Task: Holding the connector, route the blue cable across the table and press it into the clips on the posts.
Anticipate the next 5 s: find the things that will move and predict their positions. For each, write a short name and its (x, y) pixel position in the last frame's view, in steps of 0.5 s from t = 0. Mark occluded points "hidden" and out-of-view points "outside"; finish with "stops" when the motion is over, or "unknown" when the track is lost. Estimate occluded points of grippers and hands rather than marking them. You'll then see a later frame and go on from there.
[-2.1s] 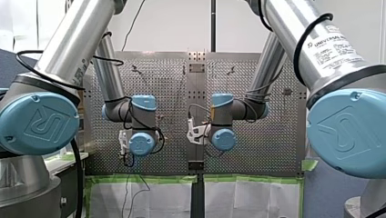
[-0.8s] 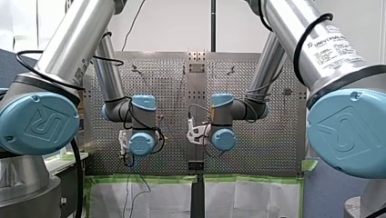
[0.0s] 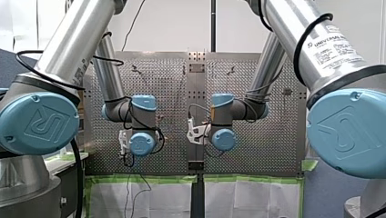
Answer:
thin blue cable with connector: (144, 167) (144, 167) (144, 167) (144, 168) (143, 170) (142, 172) (139, 172) (139, 167) (139, 162) (138, 156) (137, 150)
robot's left gripper: (157, 132) (157, 132) (157, 132) (157, 132) (157, 132) (156, 136) (153, 139) (157, 134) (147, 124) (143, 107) (138, 92)
robot's right gripper: (206, 130) (206, 130) (206, 130) (206, 130) (201, 147) (203, 150) (209, 161) (203, 151) (194, 124) (187, 97) (183, 99)

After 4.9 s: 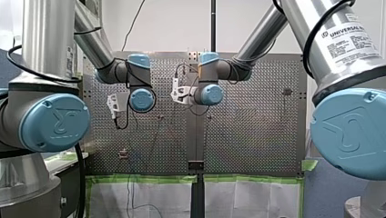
thin blue cable with connector: (138, 151) (135, 147) (133, 142) (138, 141) (134, 140) (132, 140) (134, 140) (131, 138) stops
robot's left gripper: (139, 96) (133, 83) (132, 74) (131, 70) (126, 67) (125, 69) (124, 69) (122, 68) (123, 69) (126, 76) (121, 78)
robot's right gripper: (184, 98) (177, 93) (171, 84) (168, 76) (167, 81) (165, 82) (163, 76) (160, 67) (161, 55) (162, 59) (161, 61)

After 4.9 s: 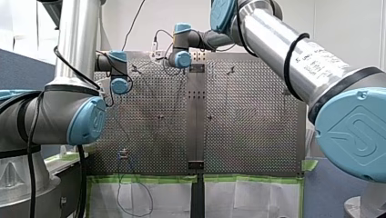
thin blue cable with connector: (130, 137) (130, 139) (133, 140) (135, 140) (137, 140) stops
robot's left gripper: (122, 78) (122, 82) (123, 80) (125, 81) (127, 72) (138, 69) (142, 68) (142, 66) (146, 66) (146, 69) (145, 70)
robot's right gripper: (161, 60) (164, 68) (165, 76) (166, 79) (168, 79) (168, 79) (168, 80) (171, 81) stops

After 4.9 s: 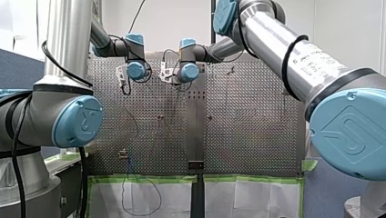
thin blue cable with connector: (138, 140) (137, 141) (139, 141) (144, 140) (143, 139) (142, 138) (142, 139) (143, 138) (144, 136) stops
robot's left gripper: (145, 69) (144, 71) (143, 80) (146, 95) (146, 108) (150, 116) (148, 117) (149, 119) (149, 112) (148, 116) (148, 120)
robot's right gripper: (173, 81) (173, 82) (175, 90) (177, 101) (178, 113) (180, 117) (180, 117) (183, 116) (188, 115) stops

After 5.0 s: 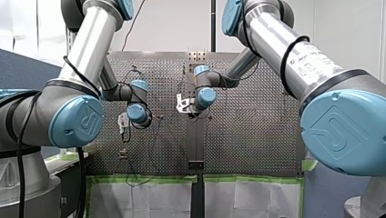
thin blue cable with connector: (145, 135) (145, 135) (146, 135) (146, 134) (147, 134) (147, 134) (147, 134) (147, 134) (147, 130) (148, 124) (148, 118)
robot's left gripper: (148, 120) (149, 119) (156, 116) (167, 112) (176, 115) (174, 111) (177, 120) (177, 121) (177, 113) (175, 98) (173, 83)
robot's right gripper: (190, 114) (190, 114) (190, 114) (192, 113) (194, 107) (196, 109) (196, 108) (196, 108) (196, 104) (199, 86) (203, 70)

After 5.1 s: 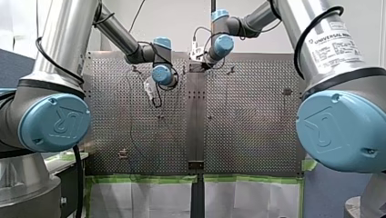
thin blue cable with connector: (148, 117) (148, 112) (150, 113) (150, 111) (152, 110) (154, 109) stops
robot's left gripper: (173, 80) (173, 72) (174, 73) (173, 72) (172, 74) (174, 76) (174, 75) (177, 69) (184, 59) (195, 62) (196, 59)
robot's right gripper: (203, 66) (202, 60) (200, 62) (203, 66) (210, 67) (213, 68) (213, 67) (214, 65) (216, 60) stops

